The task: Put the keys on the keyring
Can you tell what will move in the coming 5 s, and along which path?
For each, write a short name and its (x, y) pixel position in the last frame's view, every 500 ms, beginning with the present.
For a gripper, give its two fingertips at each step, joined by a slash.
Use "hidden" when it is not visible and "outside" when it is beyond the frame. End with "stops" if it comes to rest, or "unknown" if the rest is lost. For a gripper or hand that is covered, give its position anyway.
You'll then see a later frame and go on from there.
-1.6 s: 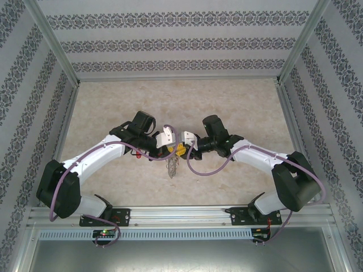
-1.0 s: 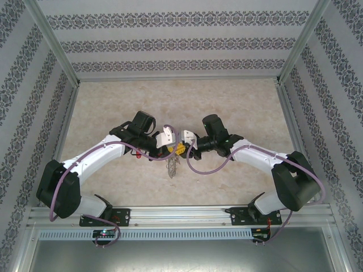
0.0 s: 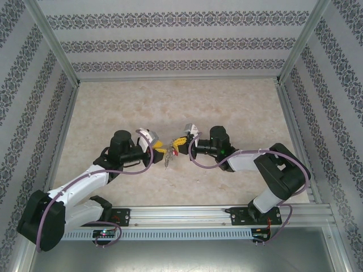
metal keyring holder with small rings: (169, 155) (169, 156) (169, 157) (169, 158) (169, 159) (170, 159) (171, 160) (172, 160) (172, 166) stops
second key with red tag: (174, 151) (174, 152) (174, 153) (174, 153) (174, 154) (174, 154) (174, 154) (175, 154) (179, 160) stops
robot's left gripper: (163, 145)/(167, 151) (155, 130)/(158, 134) (163, 133)/(165, 138) (168, 143)/(169, 148) (169, 145)/(170, 149) (170, 147)/(170, 148) (170, 146)/(170, 147) (171, 148)/(171, 148) (175, 156)/(175, 156) stops
robot's right gripper: (173, 144)/(173, 144) (172, 140)/(172, 140) (174, 145)/(174, 145) (173, 146)/(173, 145) (172, 145)/(172, 145) (172, 145)/(172, 145) (173, 145)/(173, 144) (176, 146)/(177, 142) (181, 149)/(181, 144) (182, 154)/(182, 149) (180, 157)/(180, 152)

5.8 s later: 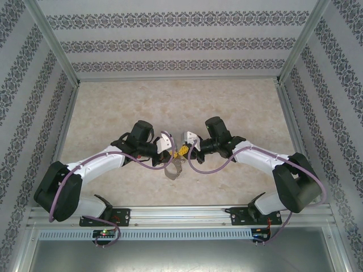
metal keyring holder with small rings: (173, 168) (173, 167) (173, 167) (174, 166) (174, 166) (170, 153) (164, 131) (158, 110) (152, 106) (151, 110) (156, 119)
key with red tag: (138, 152) (138, 152) (138, 152) (138, 152) (138, 152) (138, 152) (138, 152) (138, 152) (142, 153) (157, 157) (162, 155)
second key with red tag: (181, 160) (181, 160) (181, 160) (181, 160) (181, 159) (175, 145) (166, 121) (157, 98) (155, 95) (153, 100) (157, 107)
robot's left gripper: (177, 155)/(177, 157) (177, 154)/(177, 156) (176, 153)/(177, 156) (176, 153)/(177, 155) (176, 153)/(176, 154) (173, 146)/(173, 146) (160, 109)/(160, 109) (150, 97)/(150, 97) (147, 95)/(147, 96) (147, 98)/(147, 98) (151, 110)/(152, 110)
robot's right gripper: (179, 154)/(179, 153) (179, 153)/(179, 152) (179, 153)/(179, 152) (179, 153)/(179, 153) (179, 152)/(179, 152) (182, 146)/(183, 141) (166, 157)/(167, 154) (138, 150)/(140, 147) (128, 150)/(131, 148) (156, 158)/(157, 157) (191, 160)/(192, 159)

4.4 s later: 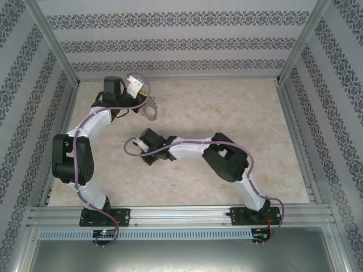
metal keyring holder with small rings: (150, 108) (157, 120) (151, 119) (144, 118) (139, 117) (138, 117) (141, 120) (152, 131) (158, 138) stops
key with red tag: (156, 158) (162, 155) (161, 155) (161, 156) (160, 156) (158, 157) (168, 159) (189, 160) stops
second key with red tag: (153, 99) (157, 107) hidden hidden hidden hidden hidden hidden hidden hidden hidden
robot's left gripper: (147, 97)/(148, 97) (152, 107)/(152, 108) (142, 109)/(142, 109) (133, 108)/(133, 108) (129, 109)/(129, 109) (129, 108)/(129, 109) (131, 110)/(131, 110) (149, 122)/(149, 122) (151, 127)/(151, 128) stops
robot's right gripper: (145, 155)/(146, 154) (190, 161)/(192, 161) (159, 149)/(160, 148) (160, 152)/(164, 151) (161, 152)/(163, 151) (158, 153)/(161, 152) (163, 154)/(163, 154) (193, 154)/(193, 154) (189, 156)/(190, 155) stops

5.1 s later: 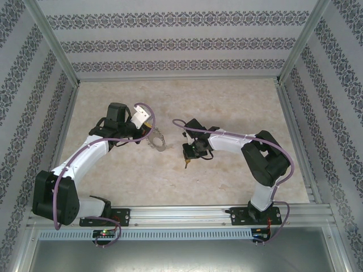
metal keyring holder with small rings: (157, 139) (160, 142) (175, 163) (175, 166) (176, 168) (176, 168) (176, 166) (176, 165) (179, 164) stops
key with red tag: (188, 159) (192, 151) (204, 142) (192, 155) (185, 161) (183, 160) (184, 159) (184, 158) (187, 159) stops
robot's left gripper: (152, 128)/(152, 128) (156, 131)/(156, 132) (173, 154)/(173, 154) (180, 159)/(180, 159) (181, 158)/(181, 158) (181, 157)/(181, 157) (181, 157)/(181, 157) (182, 155)/(182, 155) (182, 154)/(182, 156) (180, 149)/(182, 155) (182, 146)/(183, 152)
robot's right gripper: (187, 156)/(188, 156) (191, 149)/(191, 149) (204, 139)/(204, 138) (190, 154)/(190, 154) (186, 156)/(186, 156) (181, 153)/(181, 153) (182, 152)/(182, 152) (186, 150)/(186, 150) stops

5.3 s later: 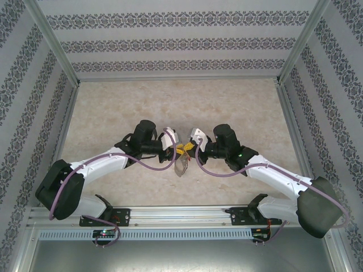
key with red tag: (188, 158) (188, 158) (188, 157) (190, 156) (191, 155) (191, 156) (191, 157) (190, 158) (190, 158) (193, 157) (196, 156)
robot's right gripper: (184, 148)/(185, 148) (184, 148)/(184, 148) (184, 148)/(184, 148) (189, 147)/(189, 147) (188, 145)/(188, 145) (187, 146)/(187, 145) (186, 146)/(186, 145) (186, 146)/(186, 145) (186, 146)/(186, 146) (188, 145)/(189, 145) (193, 145)/(193, 145)

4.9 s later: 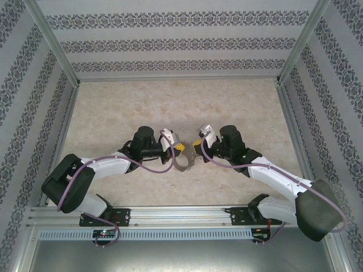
metal keyring holder with small rings: (184, 158) (183, 159) (184, 159) (184, 160) (186, 157) (188, 155) (185, 153) (185, 151) (184, 147) (187, 148) (193, 151)
key with red tag: (196, 155) (193, 157) (191, 157) (192, 156) (192, 154) (193, 152) (194, 148) (192, 147) (191, 145) (194, 146) (197, 147)
robot's left gripper: (184, 148)/(184, 149) (187, 141)/(189, 148) (187, 147)/(188, 152) (188, 146)/(189, 149) (189, 147)/(189, 147) (189, 142)/(189, 142) (189, 140)/(189, 140) (189, 139)/(190, 139) (189, 138)/(190, 138) (191, 136)/(191, 136) (192, 138)/(192, 139)
robot's right gripper: (193, 145)/(193, 145) (191, 145)/(191, 145) (190, 144)/(190, 144) (188, 145)/(188, 145) (190, 143)/(190, 143) (193, 140)/(193, 140) (192, 140)/(192, 140) (192, 139)/(193, 140) (190, 139)/(191, 140) (196, 135)/(200, 135) (199, 133)/(202, 130)

